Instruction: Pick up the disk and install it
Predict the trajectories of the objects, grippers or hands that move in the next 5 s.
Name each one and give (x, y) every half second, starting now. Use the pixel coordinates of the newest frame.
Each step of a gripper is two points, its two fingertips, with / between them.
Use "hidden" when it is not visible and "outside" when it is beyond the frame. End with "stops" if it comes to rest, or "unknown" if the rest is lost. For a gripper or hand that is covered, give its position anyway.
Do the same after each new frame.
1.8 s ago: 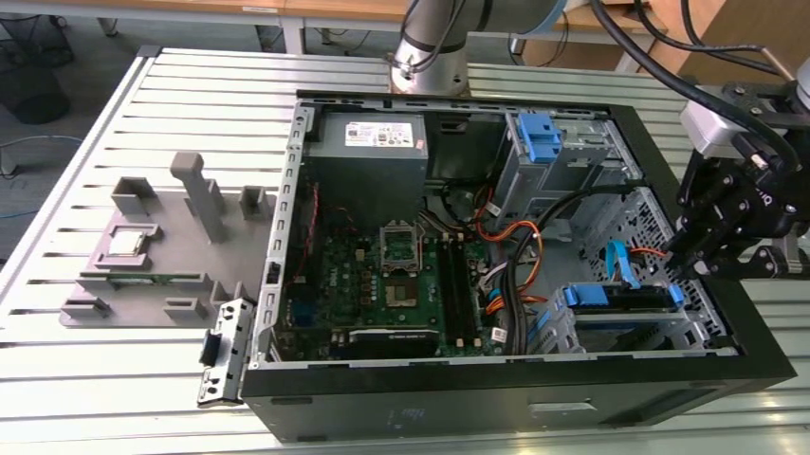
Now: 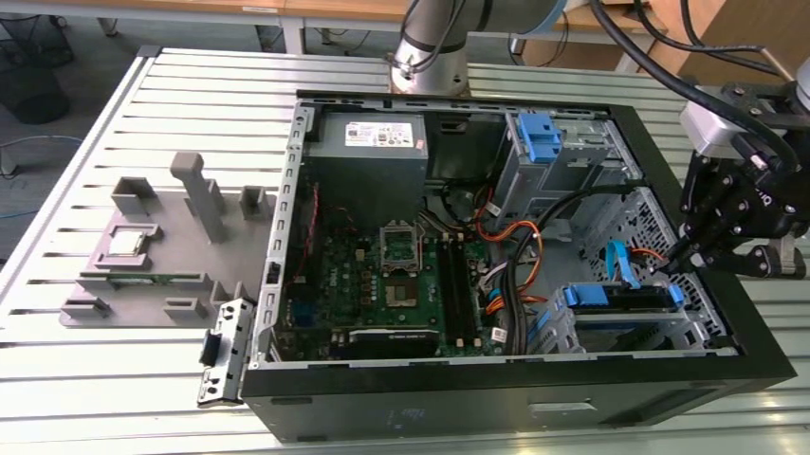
gripper: (675, 260)/(678, 266) (672, 261)/(675, 267) (665, 261)/(667, 268) (666, 266)/(669, 272) (666, 271)/(669, 278) (667, 275)/(669, 281) stops

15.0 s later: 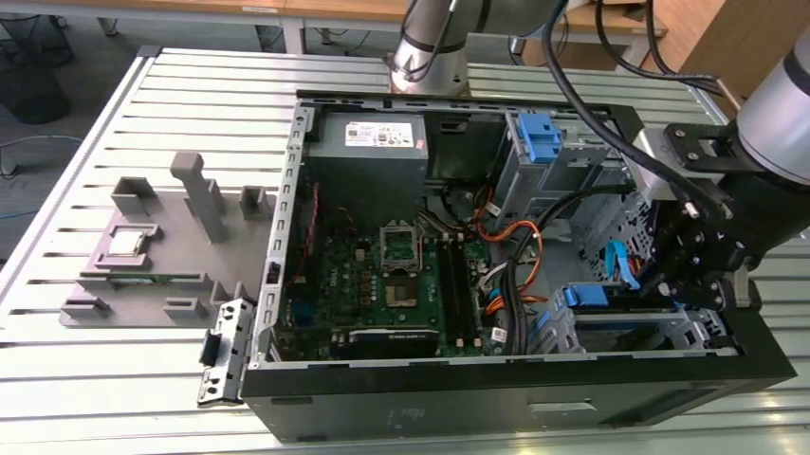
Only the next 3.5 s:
gripper: (645, 282)/(649, 293) (645, 280)/(650, 294) (650, 275)/(656, 290) (657, 269)/(663, 283) (663, 263)/(669, 278) (663, 263)/(669, 278) (657, 263)/(663, 278) (656, 263)/(662, 278)

